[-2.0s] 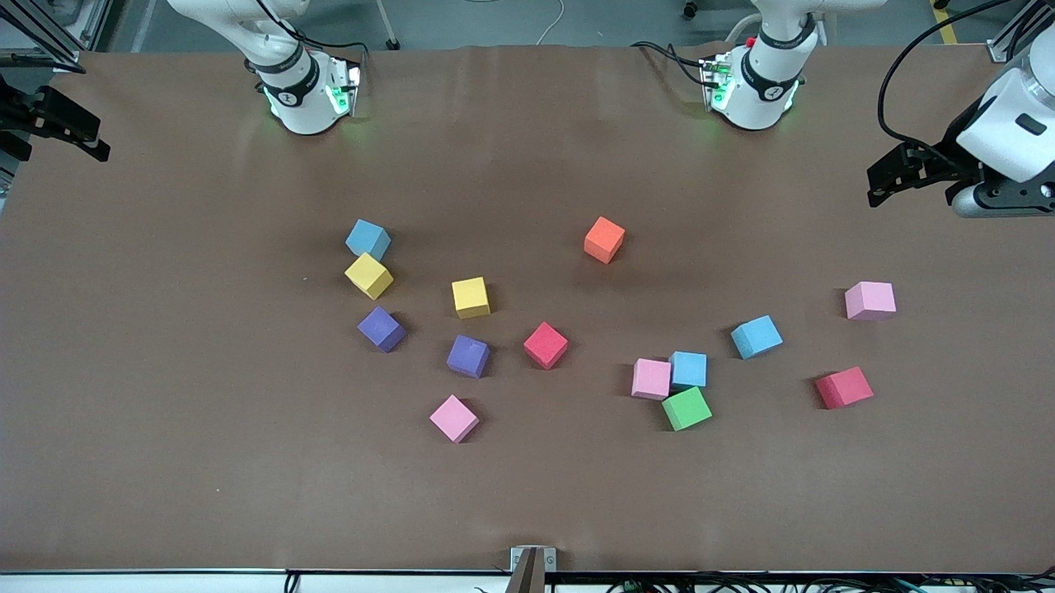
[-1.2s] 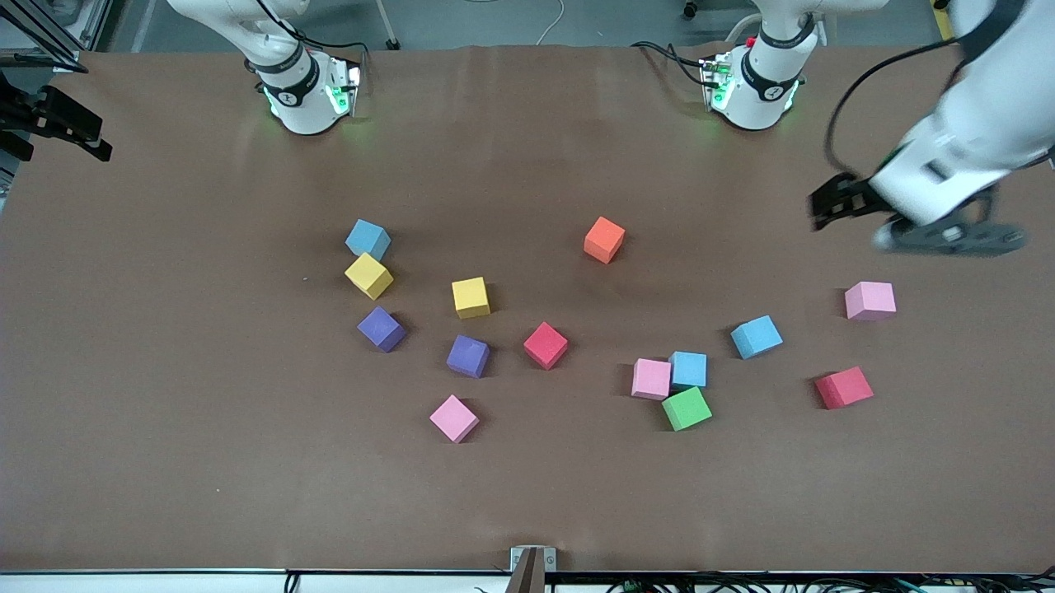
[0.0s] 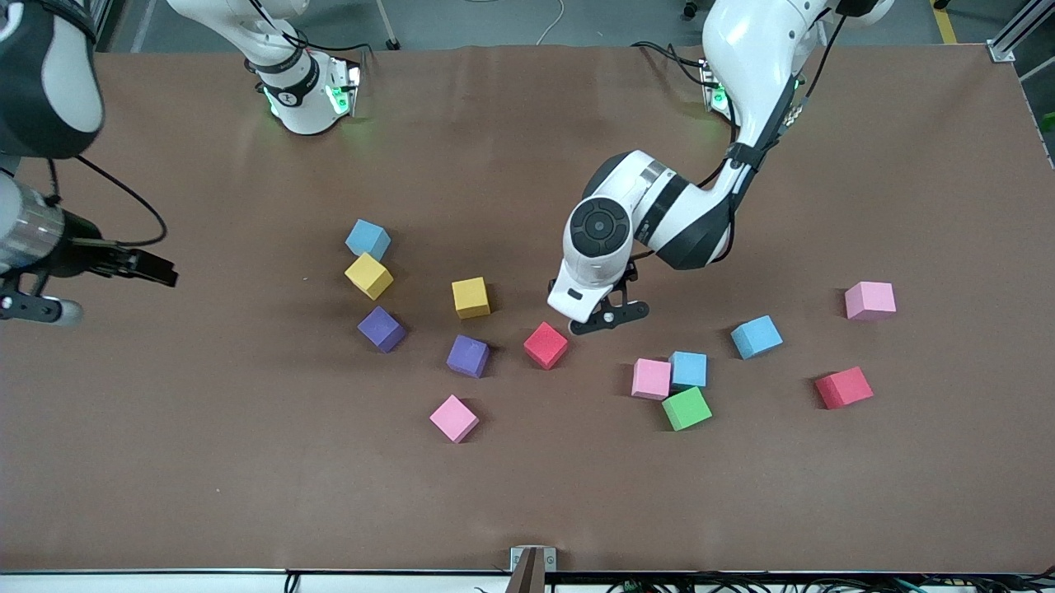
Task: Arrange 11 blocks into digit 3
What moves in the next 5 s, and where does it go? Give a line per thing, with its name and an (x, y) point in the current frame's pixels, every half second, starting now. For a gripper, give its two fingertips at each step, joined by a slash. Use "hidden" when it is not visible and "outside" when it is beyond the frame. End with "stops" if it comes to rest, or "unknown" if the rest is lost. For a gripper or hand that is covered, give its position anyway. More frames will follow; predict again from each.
orange block: hidden (605, 241) (605, 241) (605, 241) (600, 243) (578, 249) (551, 247) (542, 244) (533, 234) stops
robot's left gripper: (569, 296)/(614, 283) (620, 273)/(659, 250) (615, 270)/(639, 238) (606, 259)/(626, 225) (595, 250)/(610, 225) (568, 252)/(585, 237) (541, 246)/(567, 240) (531, 238)/(556, 241) (518, 229)/(542, 231) stops
robot's right gripper: (118, 273)/(176, 282) (240, 281)/(287, 297) (288, 250)/(328, 269) (321, 230)/(358, 246) (347, 235)/(383, 250) (349, 237)/(385, 252) (346, 231)/(382, 247) (344, 232)/(381, 247) (347, 238)/(383, 252) (351, 242)/(382, 255) (350, 236)/(377, 248)

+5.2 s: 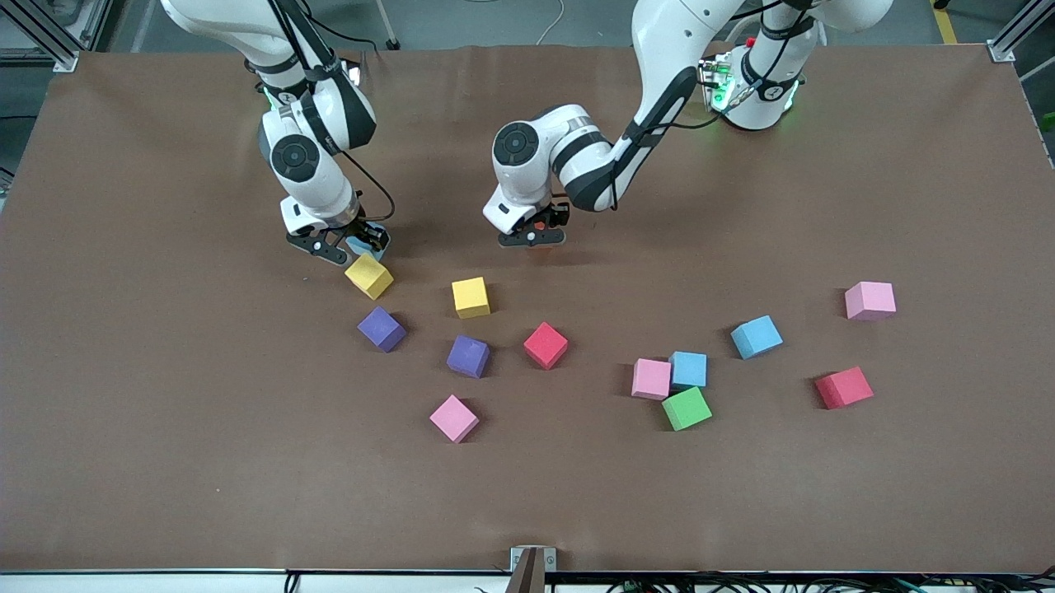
light blue block: (368, 241) (372, 242) (389, 244) (417, 243) (464, 235) (487, 232) (502, 232) (505, 232) stops
robot's left gripper: (526, 230)/(549, 228) (522, 232)/(558, 231) (514, 235)/(556, 234) (518, 266)/(564, 262) (574, 324)/(623, 315) (607, 350)/(655, 339) (661, 386)/(707, 372) (677, 381)/(723, 366) (649, 374)/(694, 358) (588, 371)/(625, 347) (548, 368)/(577, 337)
robot's right gripper: (350, 236)/(377, 247) (355, 238)/(375, 247) (366, 239)/(382, 252) (405, 230)/(415, 248) (456, 222)/(461, 242) (481, 218)/(483, 239) (496, 221)/(496, 242) (499, 220)/(499, 241) stops

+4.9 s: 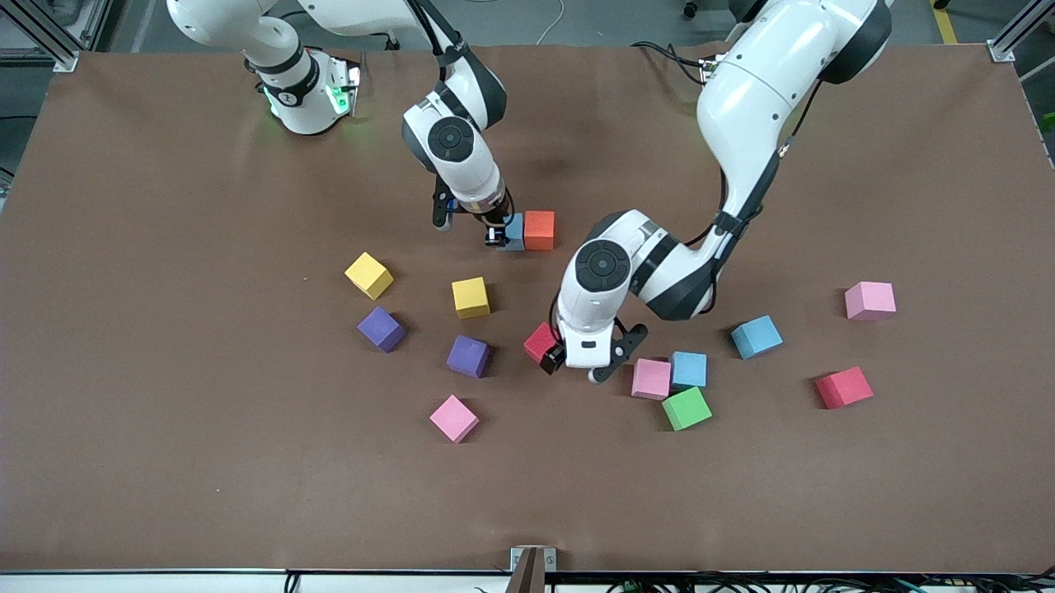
red block: (546, 346) (546, 346) (551, 351) (572, 352) (605, 335) (608, 288) (595, 257) (582, 238) (576, 231) stops
robot's left gripper: (556, 366)/(586, 334) (534, 370)/(562, 339) (536, 359)/(558, 334) (575, 371)/(590, 347) (605, 349)/(610, 320) (610, 302)/(609, 276) (597, 270)/(594, 246) (582, 249)/(580, 226) (576, 244)/(574, 221) stops
robot's right gripper: (505, 220)/(504, 241) (507, 218)/(507, 239) (508, 218)/(507, 238) (507, 208)/(507, 245) (509, 205)/(509, 243) (505, 199)/(507, 238) (479, 206)/(489, 246) (430, 245)/(452, 282) (401, 276)/(430, 310) (432, 287)/(464, 316) (445, 281)/(463, 319)

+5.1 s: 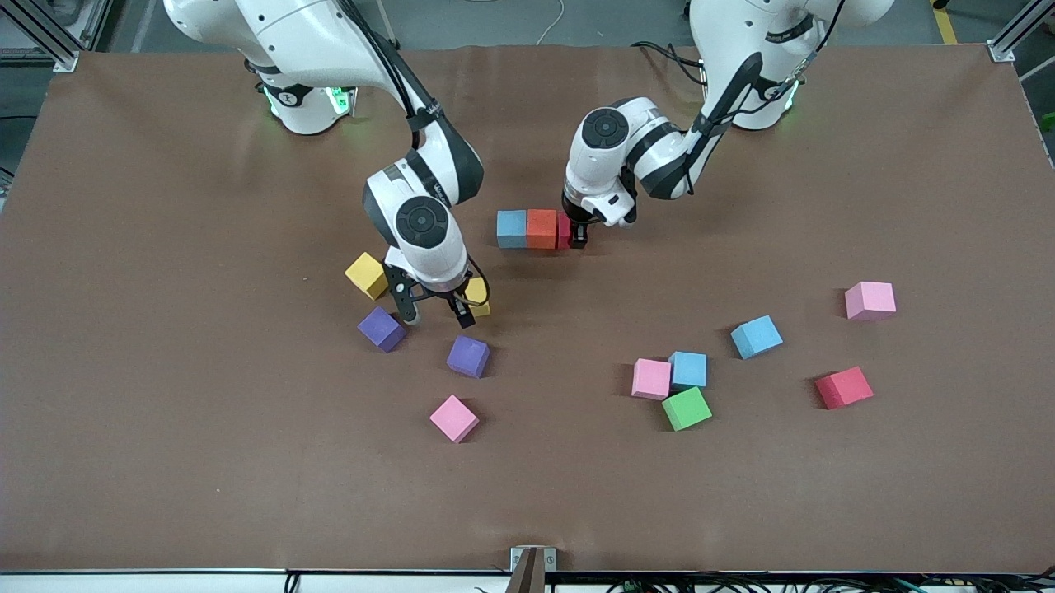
yellow block: (471, 298) (471, 298) (471, 298) (471, 298) (471, 298) (473, 298) (483, 296) (492, 288) (499, 277) (504, 269) (506, 264)
robot's left gripper: (572, 243)/(572, 221) (569, 242)/(569, 219) (564, 250)/(564, 215) (554, 262)/(558, 224) (571, 288)/(581, 245) (625, 316)/(645, 270) (655, 320)/(683, 278) (637, 337)/(675, 306) (649, 357)/(690, 334) (652, 387)/(675, 347) (652, 401)/(662, 357)
robot's right gripper: (448, 280)/(465, 318) (454, 277)/(468, 316) (459, 277)/(472, 315) (463, 278)/(474, 311) (462, 282)/(472, 311) (463, 287)/(471, 310) (473, 285)/(490, 299) (477, 284)/(499, 287) (482, 277)/(505, 278) (485, 272)/(508, 274) (490, 267)/(513, 269)

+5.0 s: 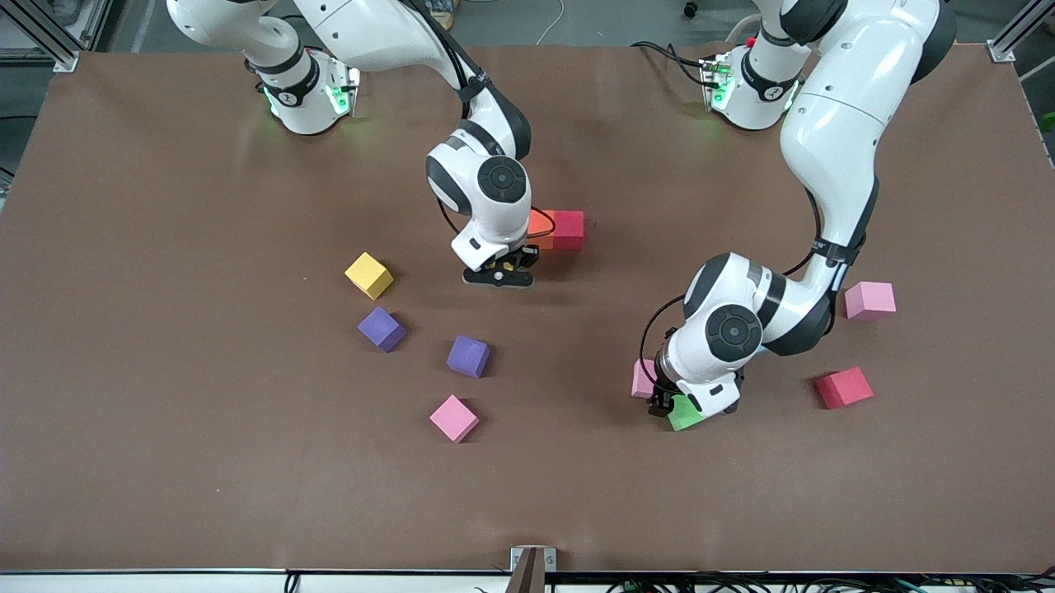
pink block: (651, 379) (651, 379) (651, 379) (654, 382) (657, 385) (653, 384) (653, 383) (656, 380) (665, 374) (686, 348) (698, 322)
robot's left gripper: (652, 401)/(661, 357) (649, 398)/(655, 359) (648, 392)/(654, 368) (649, 393)/(658, 369) (654, 398)/(663, 375) (650, 395)/(660, 371) (649, 395)/(660, 371) (653, 393)/(663, 369) (659, 390)/(671, 365) (682, 362)/(695, 335) (693, 336)/(709, 309)

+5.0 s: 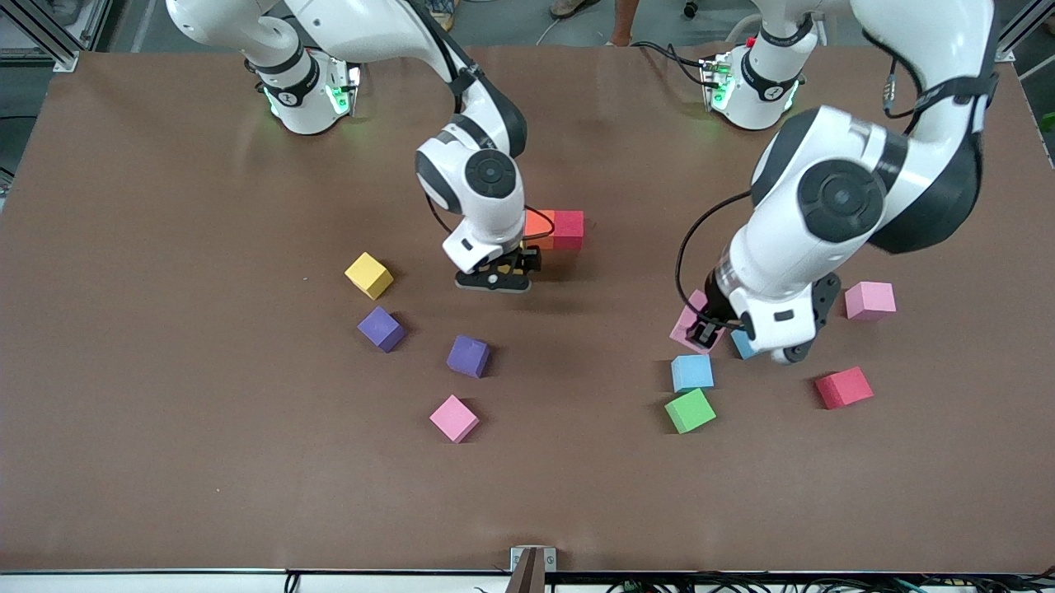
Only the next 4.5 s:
pink block: (699, 321) (714, 303) (707, 305) (705, 306) (705, 306) (706, 306) (708, 306) (709, 307) stops
purple block: (382, 329) (382, 329) (382, 329) (382, 329) (382, 329) (382, 329) (382, 329) (380, 331) (386, 334) (416, 327)
robot's left gripper: (695, 334)/(710, 306) (706, 314)/(723, 287) (700, 315)/(717, 289) (699, 316)/(716, 290) (699, 317)/(716, 290) (700, 317)/(717, 290) (701, 318)/(719, 291) (703, 318)/(721, 292) (704, 319)/(723, 293) (710, 321)/(730, 296)
robot's right gripper: (477, 271)/(522, 275) (400, 308)/(444, 323) (326, 326)/(363, 350) (344, 319)/(378, 345) (363, 312)/(395, 338) (362, 310)/(394, 336) (365, 313)/(394, 337) (371, 320)/(389, 335) (373, 323)/(392, 337) (401, 320)/(425, 325)

